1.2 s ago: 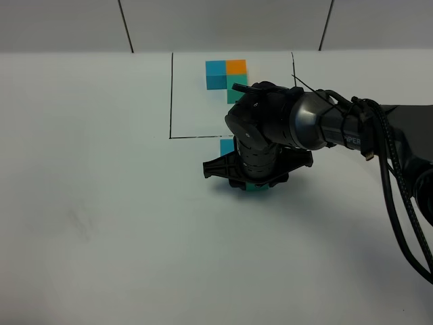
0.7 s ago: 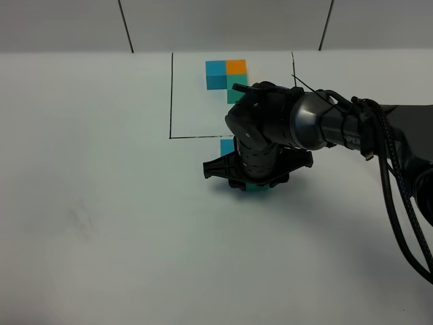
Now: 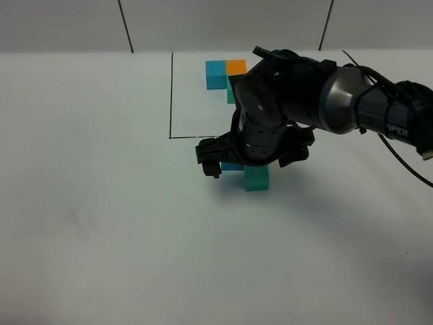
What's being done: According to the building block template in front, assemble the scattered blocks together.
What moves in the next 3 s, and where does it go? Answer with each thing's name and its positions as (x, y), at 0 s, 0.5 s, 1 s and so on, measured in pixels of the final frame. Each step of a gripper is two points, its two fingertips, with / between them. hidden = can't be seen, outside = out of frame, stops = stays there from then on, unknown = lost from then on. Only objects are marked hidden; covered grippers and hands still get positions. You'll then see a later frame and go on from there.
black robot gripper: (216, 177)/(282, 166) (251, 156)/(315, 146) (295, 132)/(357, 126) outside outside outside outside

